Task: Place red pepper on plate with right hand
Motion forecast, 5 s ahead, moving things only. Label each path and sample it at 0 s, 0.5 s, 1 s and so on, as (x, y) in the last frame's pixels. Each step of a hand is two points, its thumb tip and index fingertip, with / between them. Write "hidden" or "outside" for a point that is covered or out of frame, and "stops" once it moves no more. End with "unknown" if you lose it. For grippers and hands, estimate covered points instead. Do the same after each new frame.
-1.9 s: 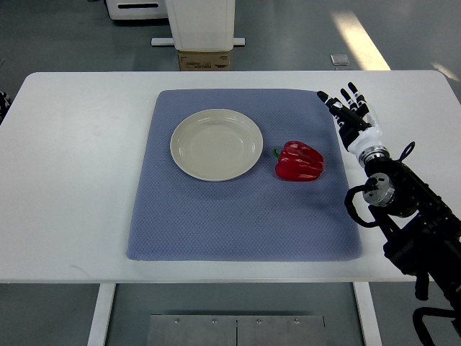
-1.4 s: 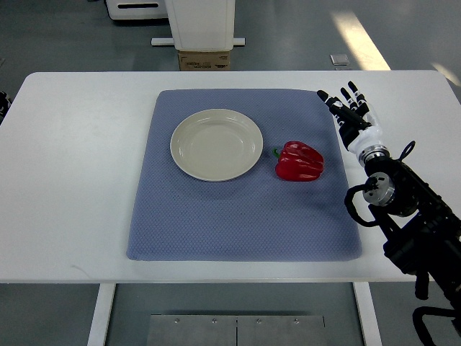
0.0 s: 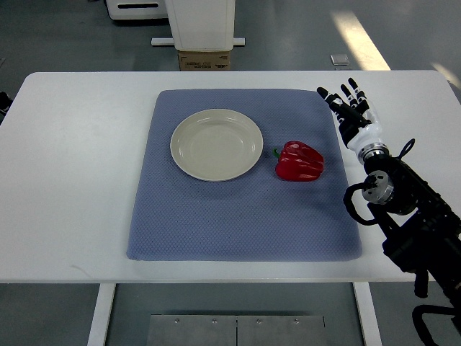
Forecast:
five-fingered robot hand: (318, 89)/(350, 79) (317, 86)/(348, 76) (314, 85)/(344, 72) (306, 90)/(330, 62) (298, 96)/(317, 52) (294, 105)/(306, 51) (297, 120)/(298, 63) (301, 136)/(290, 76) (301, 153)/(282, 96) (301, 169)/(276, 115) (303, 178)/(277, 131)

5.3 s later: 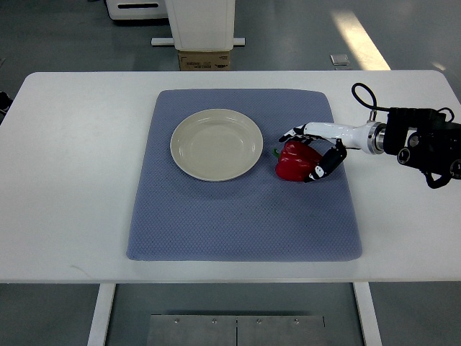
red bell pepper: (299, 161) (299, 158) (276, 117) (230, 118) (206, 125) (214, 131) (218, 143) (222, 149) stops
five-fingered robot hand: (305, 180)/(279, 141) (303, 174)/(282, 141) (280, 134)/(264, 97) (234, 135)/(219, 97) (209, 140)/(195, 103) (216, 146)/(203, 111) (219, 159)/(207, 119) (222, 167)/(210, 113) (212, 145)/(208, 86) (213, 104)/(223, 50) (247, 61)/(274, 23)

